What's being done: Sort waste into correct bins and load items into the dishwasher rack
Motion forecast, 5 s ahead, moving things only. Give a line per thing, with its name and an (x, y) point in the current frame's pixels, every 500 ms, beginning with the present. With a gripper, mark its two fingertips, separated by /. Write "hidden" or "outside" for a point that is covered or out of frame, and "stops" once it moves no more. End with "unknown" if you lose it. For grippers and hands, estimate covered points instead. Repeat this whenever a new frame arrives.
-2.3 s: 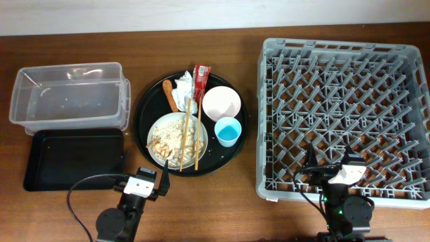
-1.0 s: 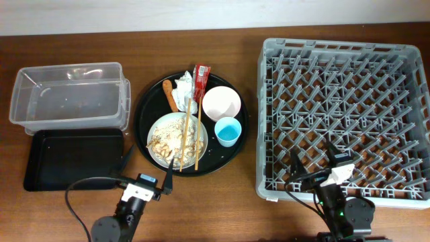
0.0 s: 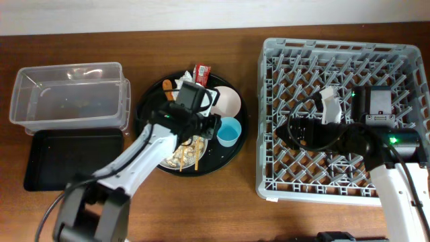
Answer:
light blue cup: (228, 132) (212, 118) (199, 107) (225, 112) (339, 133) (339, 148) (339, 148) (339, 148) (339, 148) hidden hidden
pale pink bowl: (221, 104) (221, 104) (221, 104) (221, 104) (221, 104) (221, 104) (221, 105) (220, 106) (368, 84) (345, 93) (330, 98)
robot's left gripper: (206, 119)/(222, 124) (204, 108)/(204, 108) (195, 104)/(195, 104) (195, 103)/(195, 104) (186, 103)/(197, 102) (181, 106)/(194, 104) (65, 131)/(109, 118) (65, 137)/(109, 123) stops
robot's right gripper: (278, 130)/(304, 132) (278, 126)/(298, 127) (212, 124)/(224, 100) (217, 120)/(224, 108) (343, 137)/(359, 145) (291, 110)/(316, 112) (229, 100)/(242, 101) (258, 79)/(258, 79) (388, 85)/(388, 85) (330, 86)/(346, 83) (201, 116)/(209, 115)

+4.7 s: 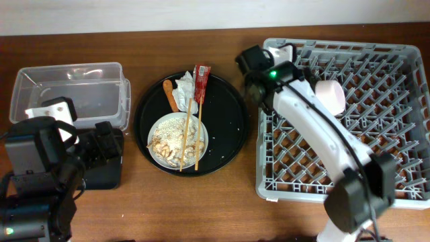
wooden chopstick: (198, 133) (198, 133) (196, 133) (259, 109) (274, 108) (274, 114) stops
wooden chopstick: (185, 135) (185, 135) (183, 135) (183, 135) (183, 135) (184, 135) (207, 131) (262, 120) (273, 118) stops
robot's left gripper: (65, 137)/(109, 124) (65, 137)/(109, 124) (66, 141)/(110, 128) (67, 143)/(111, 130) stops
robot's right gripper: (290, 83)/(311, 78) (192, 132)/(198, 132) (192, 142)/(193, 142) (269, 99)/(269, 99) (182, 128)/(196, 124) (179, 142)/(184, 141) (192, 133)/(192, 133) (263, 112)/(281, 114) (260, 128)/(302, 114) (309, 144)/(347, 141) (300, 147)/(335, 144)

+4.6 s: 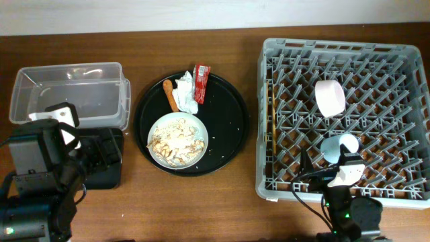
red wrapper: (201, 83) (201, 83) (201, 83) hidden hidden hidden hidden (101, 103) (101, 103) (101, 103) hidden
crumpled white napkin: (185, 93) (185, 93) (185, 93) (185, 93) (185, 93) (185, 93) (185, 93) (185, 93) (169, 91) (107, 85) (107, 103)
robot's left gripper: (67, 146)/(111, 132) (67, 146)/(111, 132) (150, 88)/(181, 89) (198, 87)/(216, 92) (209, 93)/(209, 93) (240, 103)/(240, 103) (103, 92)/(103, 92) (153, 80)/(174, 79) (192, 98)/(192, 98) (103, 85)/(109, 83) (165, 87)/(180, 84)

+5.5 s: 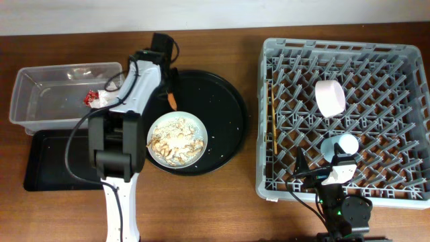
carrot: (171, 97) (111, 120) (82, 167) (87, 165) (87, 165) (87, 165) (87, 165) (87, 165) (87, 165) (87, 165) hidden
grey plate: (177, 140) (177, 140) (177, 140) (177, 140) (178, 135) (179, 133) (163, 126) (109, 136) (98, 142) (126, 121) (184, 115)
rice and food scraps: (176, 142) (176, 142) (176, 142) (176, 142) (177, 137) (177, 136) (160, 129) (108, 141) (98, 156) (101, 159) (101, 159)
robot's left gripper: (168, 89)/(172, 88) (87, 114)/(92, 112) (82, 171)/(96, 146) (210, 136)/(220, 141) (197, 141)/(211, 147) (208, 143)/(213, 146) (199, 141)/(199, 141) (124, 125)/(124, 125) (114, 122)/(114, 122) (98, 124)/(98, 124) (280, 72)/(280, 72)

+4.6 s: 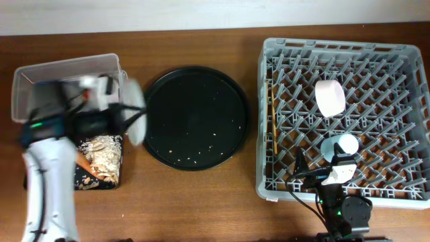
grey plate: (135, 113) (202, 115) (269, 117) (282, 118) stops
robot's left gripper: (140, 111)/(140, 111) (282, 87)/(282, 87) (186, 100)/(218, 102) (114, 127)/(153, 125) (109, 156)/(144, 151) stops

